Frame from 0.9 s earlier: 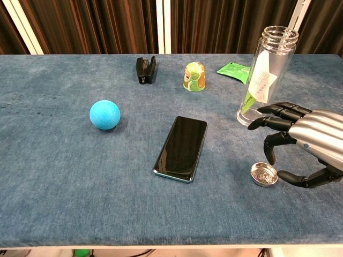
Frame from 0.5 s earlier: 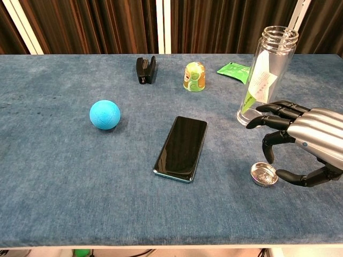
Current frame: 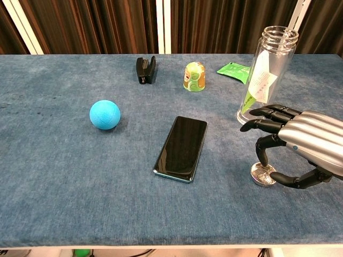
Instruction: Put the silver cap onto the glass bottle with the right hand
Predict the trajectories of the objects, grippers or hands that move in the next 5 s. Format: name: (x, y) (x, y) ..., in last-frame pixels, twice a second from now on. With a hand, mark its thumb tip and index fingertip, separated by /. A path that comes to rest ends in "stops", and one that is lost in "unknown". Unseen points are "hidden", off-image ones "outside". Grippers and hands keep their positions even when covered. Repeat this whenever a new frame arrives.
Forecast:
silver metal cap: (264, 175) (264, 175) (264, 174) (262, 165) (266, 102) (284, 25) (299, 2) (290, 19) (286, 25) (279, 39) (279, 39)
black and silver robot hand: (271, 175)/(265, 164) (269, 176)/(263, 167) (267, 174)/(265, 169) (266, 166)/(266, 162) (275, 102)/(274, 96) (288, 24)/(289, 18) outside (291, 9)/(294, 5) (287, 13)/(289, 10) (288, 24)/(284, 0) (290, 9)/(287, 0)

